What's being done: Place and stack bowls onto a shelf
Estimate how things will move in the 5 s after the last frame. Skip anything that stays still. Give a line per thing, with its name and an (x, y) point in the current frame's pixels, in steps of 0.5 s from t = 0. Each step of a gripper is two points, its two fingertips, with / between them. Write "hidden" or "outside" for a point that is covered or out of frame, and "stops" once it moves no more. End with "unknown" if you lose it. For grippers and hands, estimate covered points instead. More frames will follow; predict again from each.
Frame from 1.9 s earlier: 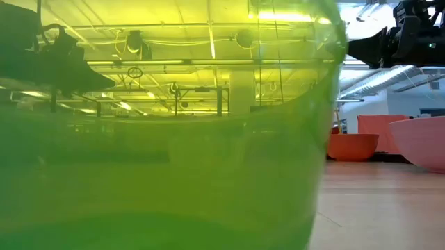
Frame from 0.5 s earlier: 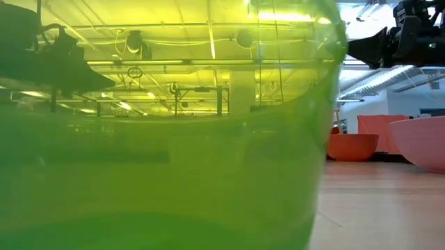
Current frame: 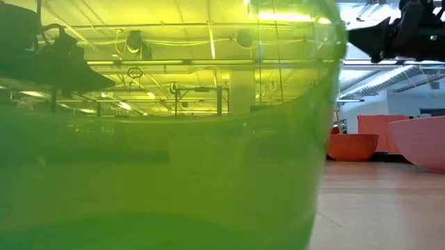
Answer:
robot's right gripper: (340, 41)/(340, 41) (343, 3)/(343, 3) outside outside (339, 2)/(339, 2) (323, 3)/(323, 3) (328, 37)/(328, 37) (352, 61)/(353, 65) (401, 92)/(396, 95) (419, 130)/(411, 131) (404, 123)/(397, 123)

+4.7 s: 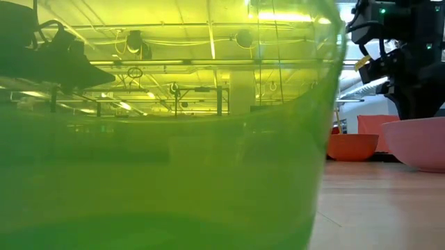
pink bowl: (421, 143) (420, 141) (419, 139) (419, 140) (420, 143) (404, 143) (385, 143) (343, 126) (270, 85) (197, 44) (191, 73)
robot's left gripper: (116, 79)/(116, 79) (116, 78)/(116, 78) (116, 75)/(116, 75) (116, 75)/(116, 75) (116, 74)/(116, 74) (116, 74)/(116, 74) (116, 74)/(116, 74) (111, 46)/(111, 46) (108, 39)/(108, 38) (107, 37)/(107, 37) (106, 35)/(106, 34)
robot's right gripper: (417, 133)/(409, 132) (401, 121)/(393, 121) (401, 130)/(394, 130) (401, 131)/(394, 130) (392, 125)/(383, 126) (390, 140)/(379, 140) (375, 153)/(374, 153) (311, 109)/(311, 109) (252, 59)/(252, 59) (202, 49)/(202, 49) (192, 81)/(192, 81)

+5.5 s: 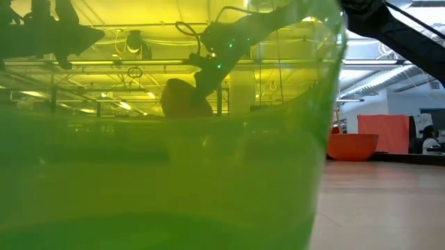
pink bowl: (186, 101) (186, 106) (186, 111) (184, 113) (182, 116) (182, 124) stops
robot's left gripper: (106, 35)/(106, 34) (106, 35)/(106, 34) (106, 35)/(106, 34) (106, 35)/(106, 34) (106, 35)/(106, 34) (106, 35)/(106, 34) (104, 29)/(104, 29) (110, 32)/(110, 32) (94, 27)/(94, 27) (75, 38)/(75, 38) (44, 40)/(45, 35)
robot's right gripper: (192, 104)/(192, 104) (190, 106)/(190, 106) (193, 116)/(193, 116) (194, 116)/(194, 116) (193, 116)/(194, 115) (188, 107)/(189, 106) (186, 86)/(187, 85) (203, 23)/(204, 23) outside outside outside

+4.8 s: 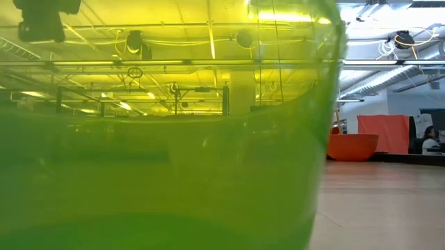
dark bowl: hidden hidden hidden hidden hidden (13, 135) (40, 96) (112, 64) (161, 68) (178, 91) (181, 105)
robot's left gripper: (62, 42)/(62, 40) (24, 49)/(27, 42) (24, 73)/(30, 66) (15, 93)/(23, 86) outside/(0, 112) outside (59, 74)/(60, 73) (135, 37)/(135, 36) (174, 54)/(174, 54) (186, 87)/(186, 87) (187, 104)/(187, 104)

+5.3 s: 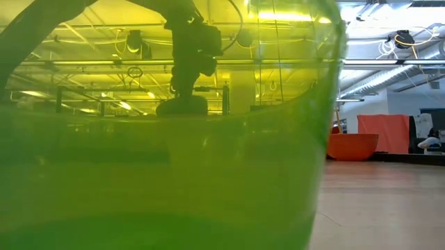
robot's left gripper: (188, 104)/(188, 103) (188, 84)/(189, 82) (189, 77)/(189, 77) (193, 81)/(193, 81) (187, 101)/(187, 101) (181, 49)/(181, 49) (147, 21)/(147, 21) (140, 11)/(140, 11) stops
robot's right gripper: outside outside outside outside outside outside (295, 15)/(295, 15) (308, 72)/(309, 72) (322, 98)/(324, 99) (332, 127)/(335, 128) (331, 141)/(333, 141)

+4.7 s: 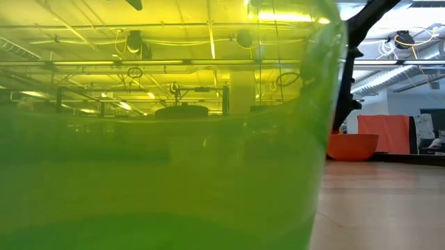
red bowl: (351, 147) (349, 146) (339, 123) (307, 59) (267, 37) (226, 27) (209, 24) (208, 24) (210, 37) (200, 35) (201, 36)
robot's left gripper: (140, 11)/(140, 11) (140, 11)/(140, 11) (140, 11)/(140, 11) (140, 11)/(140, 11) (140, 11)/(140, 11) (140, 12)/(140, 11) (143, 21)/(143, 21) (146, 24)/(146, 22) (158, 18)/(155, 16) (157, 14)/(153, 12) (154, 9)/(149, 7)
robot's right gripper: (333, 133)/(335, 134) (333, 151)/(335, 152) (328, 128)/(328, 128) (304, 53)/(304, 53) (246, 22)/(246, 22) (215, 23)/(215, 23) (214, 20)/(214, 20) (213, 19)/(213, 19) (229, 45)/(229, 45) (203, 38)/(203, 38) (215, 44)/(215, 44)

